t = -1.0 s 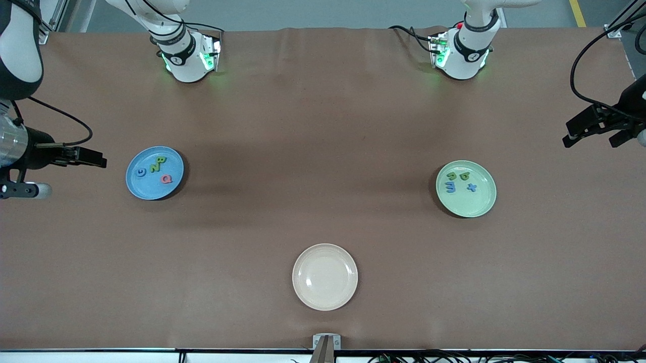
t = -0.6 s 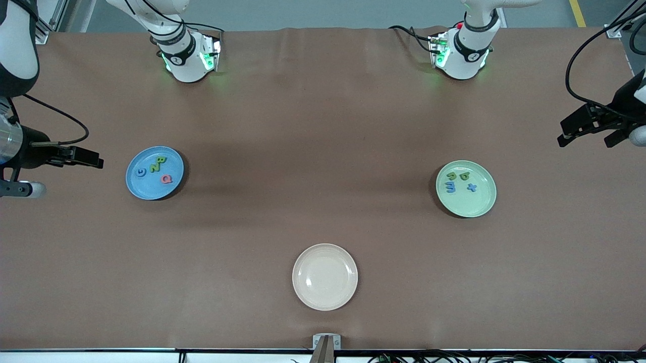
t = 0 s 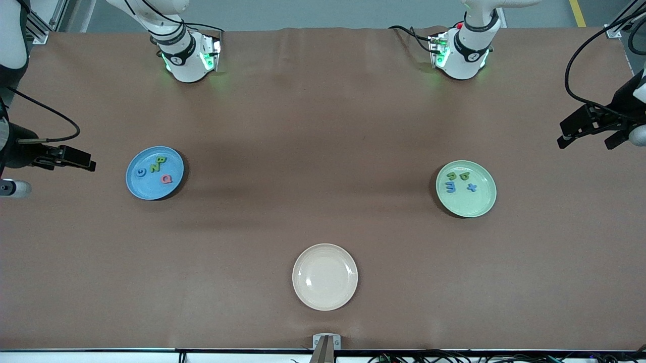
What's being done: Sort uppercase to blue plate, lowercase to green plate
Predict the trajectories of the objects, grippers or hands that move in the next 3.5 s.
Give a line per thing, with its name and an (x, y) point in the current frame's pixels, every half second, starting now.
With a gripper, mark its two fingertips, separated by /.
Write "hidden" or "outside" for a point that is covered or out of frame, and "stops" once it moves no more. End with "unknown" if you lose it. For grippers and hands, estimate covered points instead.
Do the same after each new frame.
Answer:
robot's right gripper: (57, 166)/(94, 167) (62, 154)/(100, 154) (56, 143)/(95, 144) (56, 142)/(95, 143) (49, 132)/(88, 134) (43, 124)/(83, 125) stops

